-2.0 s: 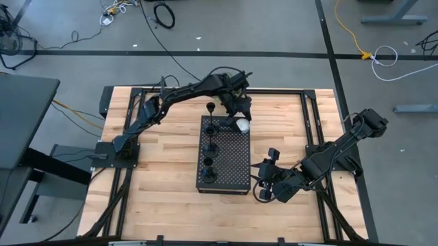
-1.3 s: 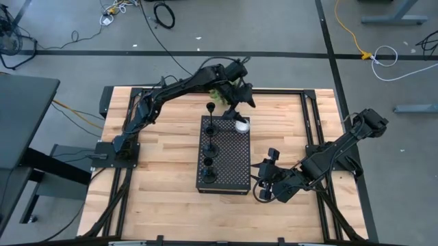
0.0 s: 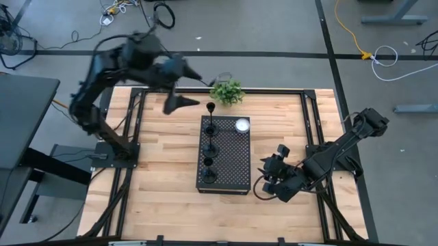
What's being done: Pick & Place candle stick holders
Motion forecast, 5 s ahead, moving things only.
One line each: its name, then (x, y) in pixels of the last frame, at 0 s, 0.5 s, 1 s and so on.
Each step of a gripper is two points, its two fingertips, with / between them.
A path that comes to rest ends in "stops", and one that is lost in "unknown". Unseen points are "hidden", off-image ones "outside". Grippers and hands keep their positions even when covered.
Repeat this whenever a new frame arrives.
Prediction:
robot's left gripper: (203, 80)/(200, 103) (169, 100)/(170, 121) (166, 128)/(163, 146) (169, 136)/(168, 154) (162, 126)/(166, 144) (164, 138)/(163, 158) (164, 140)/(163, 159) stops
robot's right gripper: (257, 168)/(260, 161) (271, 176)/(274, 168) (287, 185)/(291, 179) (298, 175)/(304, 170) (298, 178)/(304, 174) (295, 178)/(298, 176) (295, 179)/(297, 177) (297, 180)/(299, 179) (300, 178)/(302, 177) (302, 178)/(304, 177) (306, 174)/(308, 172)

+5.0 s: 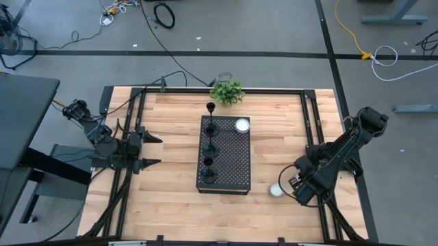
robot's right gripper: (306, 174)/(308, 172) (305, 175)/(308, 174) (305, 175)/(307, 173) (304, 175)/(306, 174) (304, 175)/(306, 174) (304, 176)/(306, 174) (306, 179)/(309, 177) (298, 183)/(302, 181) (293, 182)/(298, 179) (295, 184)/(303, 177) (292, 184)/(301, 177)

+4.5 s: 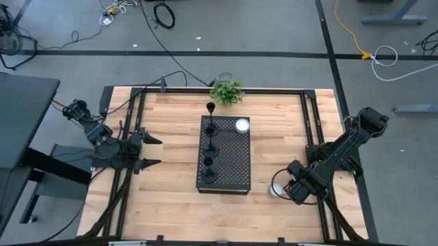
white candle in glass holder: (297, 179) (296, 179) (296, 180) (295, 180) (295, 180) (277, 170) (256, 158) (238, 147) (239, 146) stops
robot's right gripper: (295, 184)/(303, 177) (292, 184)/(301, 177) (295, 184)/(302, 178) (301, 181)/(301, 181) (301, 180)/(301, 180) (283, 170)/(283, 170) (252, 151)/(252, 151) (244, 143)/(244, 143) (245, 143)/(245, 143) (243, 141)/(245, 138) (242, 142)/(245, 137)

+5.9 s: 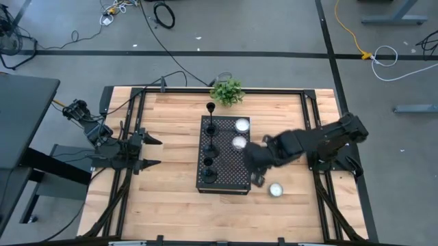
white candle in glass holder: (276, 190) hidden (276, 190) (276, 190) (276, 190) (274, 190) (272, 190) (272, 190) (272, 189) (270, 187) (257, 181)
robot's right gripper: (252, 167)/(254, 162) (271, 200)/(273, 194) (284, 202)/(287, 197) (282, 199)/(285, 195) (282, 196)/(285, 192) (281, 188)/(285, 185) (276, 187)/(280, 184) (277, 190)/(280, 187) (277, 188)/(277, 188) (276, 186)/(276, 186) (263, 176)/(263, 176)

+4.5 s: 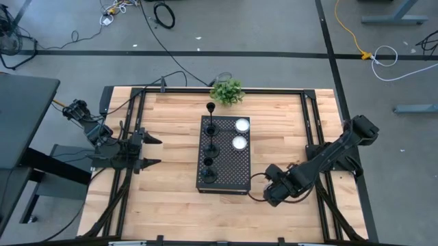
white candle in glass holder: (270, 187) (257, 181) (242, 174) (237, 172) stops
robot's right gripper: (276, 186)/(276, 186) (263, 176)/(263, 176) (248, 168)/(248, 168) (243, 166)/(243, 166) (241, 167)/(242, 166) (242, 165)/(244, 161) (252, 183)/(253, 178) (310, 225)/(309, 220) (303, 218)/(303, 213) (286, 185)/(287, 181) (291, 159)/(292, 156)

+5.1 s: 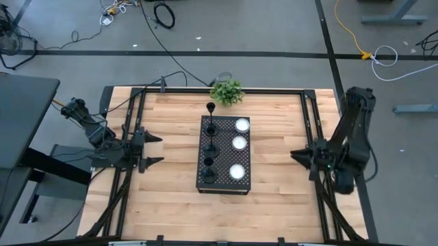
robot's left gripper: (164, 140)/(165, 158) (163, 137)/(166, 154) (163, 129)/(167, 147) (166, 127)/(171, 145) (174, 132)/(180, 149) (175, 133)/(180, 151) (176, 135)/(180, 153) (176, 135)/(180, 153) (173, 125)/(179, 141) (161, 116)/(167, 130) (157, 116)/(164, 130)
robot's right gripper: (290, 156)/(291, 153) (287, 161)/(287, 159) (281, 150)/(281, 147) (279, 142)/(279, 140) (276, 140)/(276, 139) stops

